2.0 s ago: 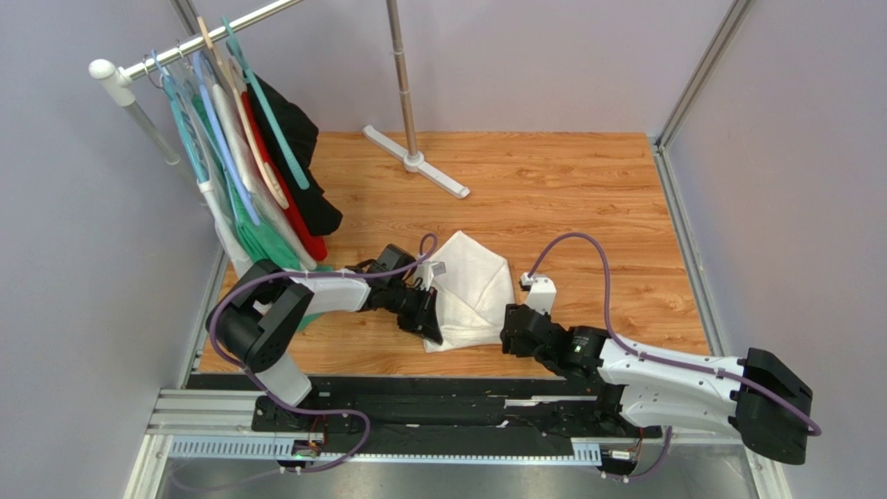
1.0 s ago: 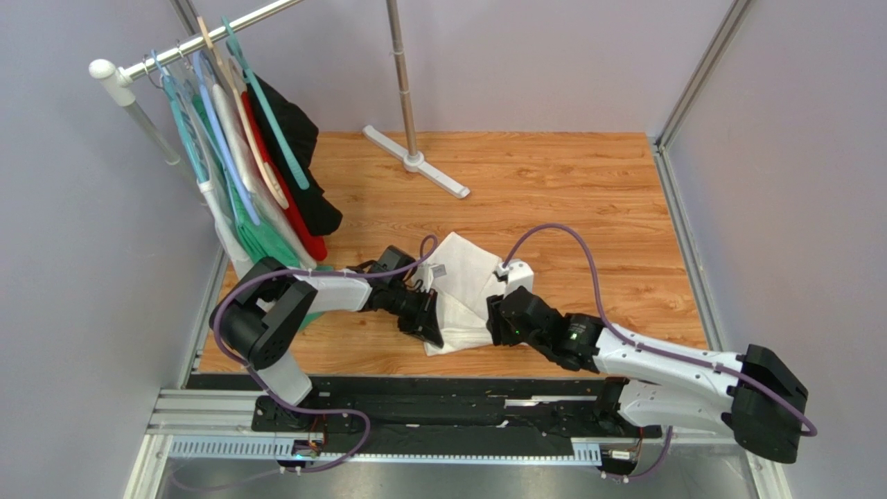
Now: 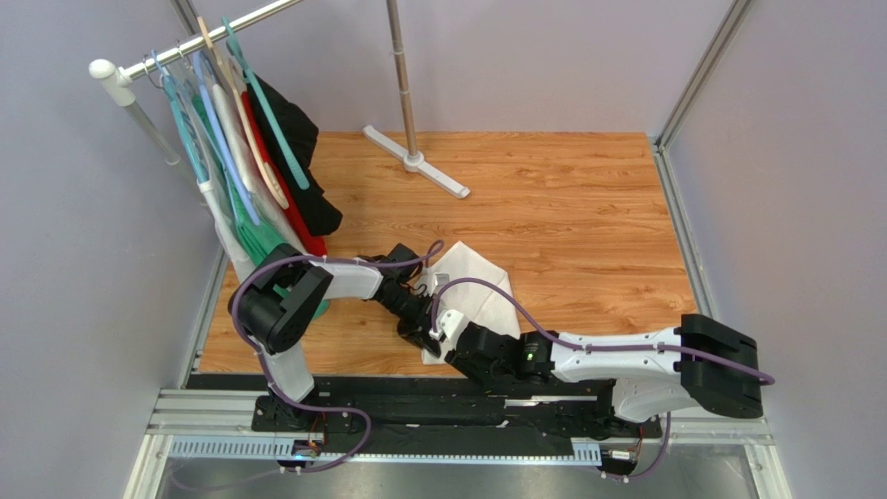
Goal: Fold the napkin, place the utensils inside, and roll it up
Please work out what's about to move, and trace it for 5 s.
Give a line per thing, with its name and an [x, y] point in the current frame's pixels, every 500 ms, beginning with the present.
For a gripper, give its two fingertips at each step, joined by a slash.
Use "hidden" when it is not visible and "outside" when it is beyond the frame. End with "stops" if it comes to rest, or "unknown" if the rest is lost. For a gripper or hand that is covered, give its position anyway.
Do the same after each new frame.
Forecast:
white cloth napkin: [468, 306] [465, 308] [458, 307] [451, 313] stops
robot's left gripper: [439, 355]/[439, 355] [437, 356]/[438, 356] [428, 351]/[435, 351] [395, 319]/[420, 323] [388, 318]/[416, 320] [371, 305]/[399, 303] [389, 338]/[415, 337] [394, 349]/[420, 341] [405, 351]/[421, 344] [417, 349]/[417, 349] [417, 343]/[417, 343]
robot's right gripper: [466, 368]/[475, 352] [458, 369]/[465, 354] [450, 356]/[450, 356] [434, 353]/[435, 353] [442, 359]/[443, 359] [443, 358]/[444, 358] [443, 358]/[443, 358] [442, 359]/[442, 359] [441, 359]/[441, 359] [441, 359]/[441, 359] [448, 350]/[457, 340]

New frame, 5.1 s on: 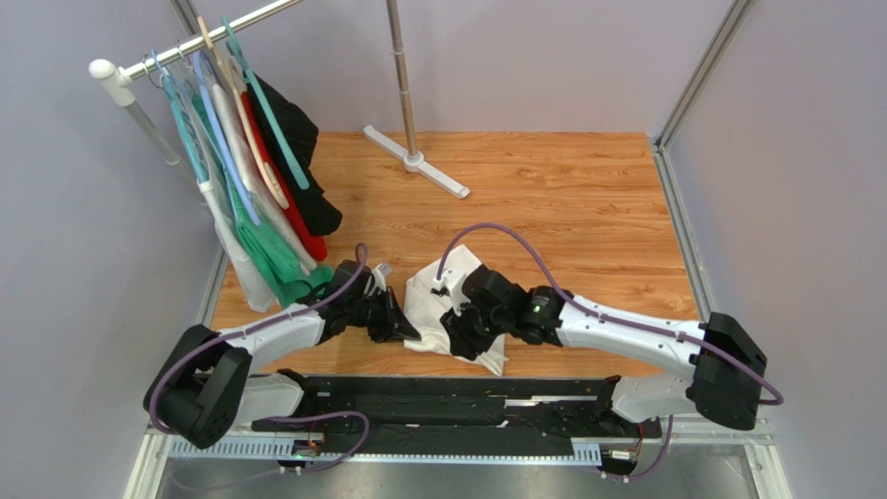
robot's left gripper: [418, 337]/[418, 337] [412, 342]/[412, 342] [407, 339]/[407, 339] [406, 340]/[406, 340] [406, 340]/[406, 340] [405, 338]/[405, 338] [405, 337]/[405, 337] [404, 337]/[404, 337] [404, 338]/[404, 338] [398, 336]/[407, 329] [382, 313]/[402, 305]
robot's right gripper: [452, 353]/[460, 341] [445, 364]/[454, 350] [446, 380]/[456, 366] [456, 385]/[466, 373] [466, 374]/[476, 365] [462, 367]/[474, 354] [439, 367]/[451, 350] [432, 368]/[443, 350] [435, 354]/[444, 341] [438, 346]/[438, 346] [441, 349]/[441, 348]

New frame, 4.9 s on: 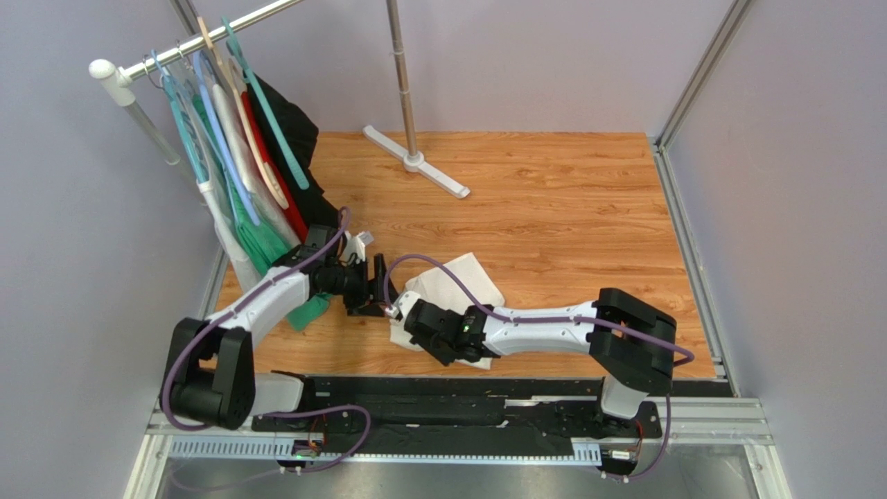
white cloth napkin: [449, 313] [452, 315] [459, 316] [469, 315] [471, 313] [475, 309] [478, 304] [480, 300] [476, 300] [471, 302] [468, 304]
robot's left gripper: [384, 314]/[404, 306] [374, 308]/[397, 306] [396, 303]/[419, 312] [418, 315]/[436, 331] [433, 316]/[445, 331] [438, 319]/[448, 330] [448, 324]/[448, 324] [458, 324]/[458, 324] [455, 326]/[455, 326] [450, 329]/[450, 329] [447, 332]/[447, 332]
robot's right gripper: [440, 349]/[440, 348] [444, 348]/[444, 348] [441, 347]/[441, 347] [447, 342]/[447, 342] [449, 341]/[449, 341] [454, 338]/[454, 338] [459, 325]/[465, 324] [507, 279]/[518, 280] [475, 318]/[487, 307] [459, 356]/[468, 342] [463, 355]/[472, 341]

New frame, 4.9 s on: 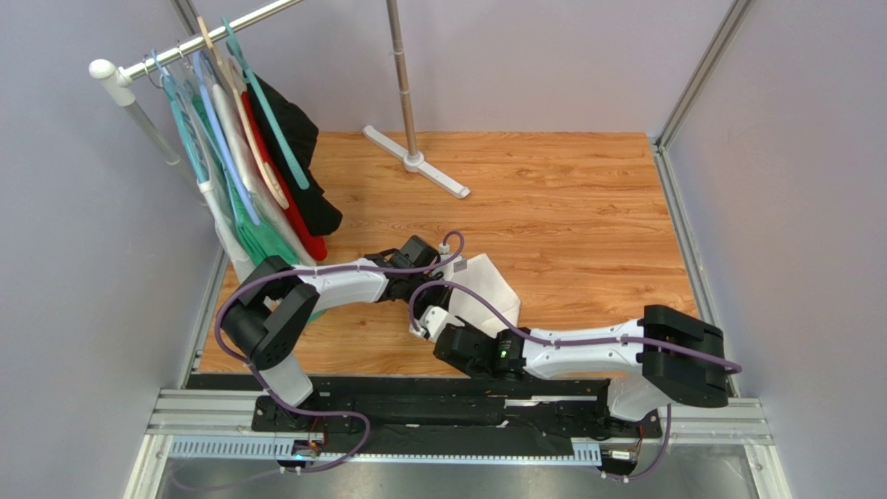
white cloth napkin: [468, 304] [464, 304] [462, 305] [456, 308] [452, 313] [451, 320] [458, 324] [468, 325] stops
robot's left gripper: [447, 332]/[447, 332] [446, 332]/[446, 332] [442, 326]/[442, 326] [428, 305]/[444, 311] [410, 284]/[432, 289] [406, 277]/[430, 279] [383, 252]/[409, 248] [390, 285]/[413, 284] [406, 304]/[429, 303] [426, 303]/[442, 302] [437, 307]/[437, 307]
robot's right gripper: [463, 354]/[472, 341] [463, 346]/[472, 333] [460, 334]/[460, 333] [453, 336]/[454, 335] [434, 338]/[435, 338] [439, 346]/[440, 345] [445, 348]/[446, 347] [455, 343]/[456, 342] stops

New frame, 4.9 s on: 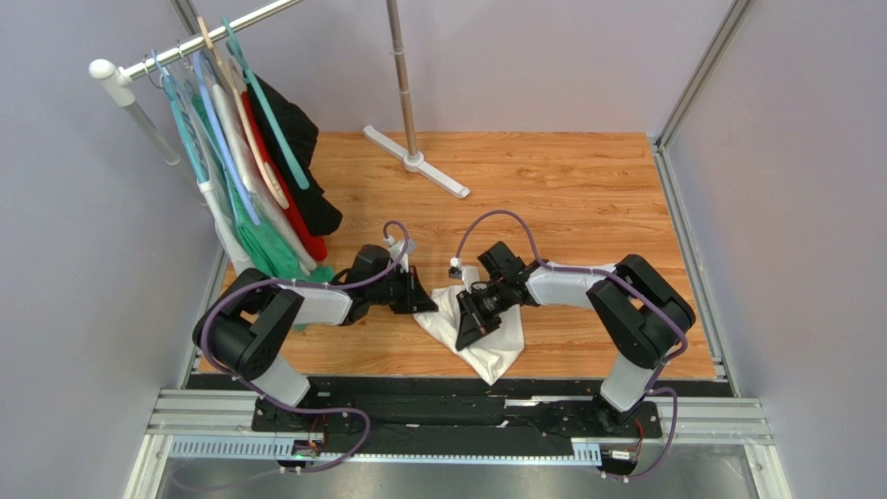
white cloth napkin: [474, 326] [466, 319] stops
robot's right gripper: [458, 345]/[459, 345] [463, 329]/[470, 324] [480, 343]/[491, 336] [479, 361]/[490, 352] [481, 359]/[481, 358] [478, 362]/[478, 362] [474, 366]/[474, 366] [473, 358]/[490, 356] [464, 360]/[491, 342] [449, 375]/[471, 350] [459, 361]/[464, 356]

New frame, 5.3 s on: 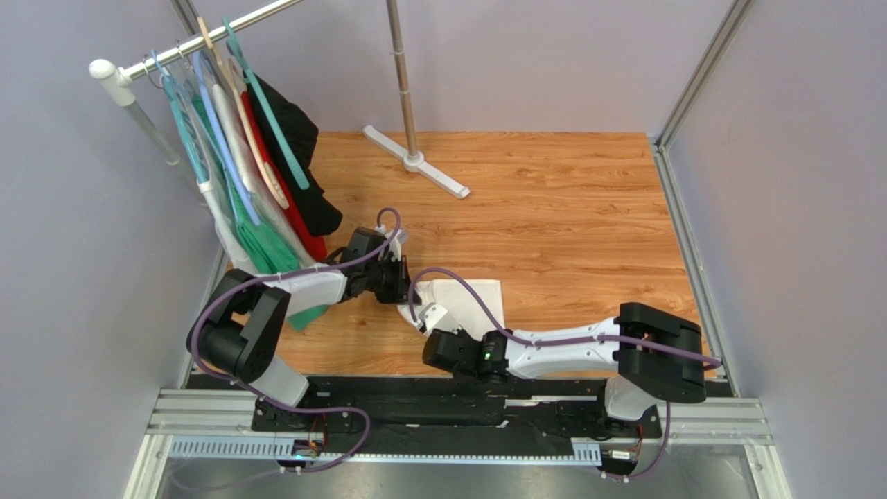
robot's left gripper: [419, 302]/[419, 302] [394, 294]/[417, 293] [387, 293]/[410, 293] [396, 295]/[417, 296] [407, 298]/[428, 295] [416, 288]/[433, 285] [425, 289]/[425, 289] [421, 290]/[421, 290] stops
robot's right gripper: [457, 361]/[462, 356] [448, 364]/[453, 360] [451, 355]/[455, 353] [459, 343]/[462, 343] [457, 344]/[461, 344] [456, 344]/[460, 344] [459, 341]/[463, 341] [451, 323]/[469, 313] [432, 341]/[451, 324] [425, 336]/[444, 320] [433, 336]/[443, 327]

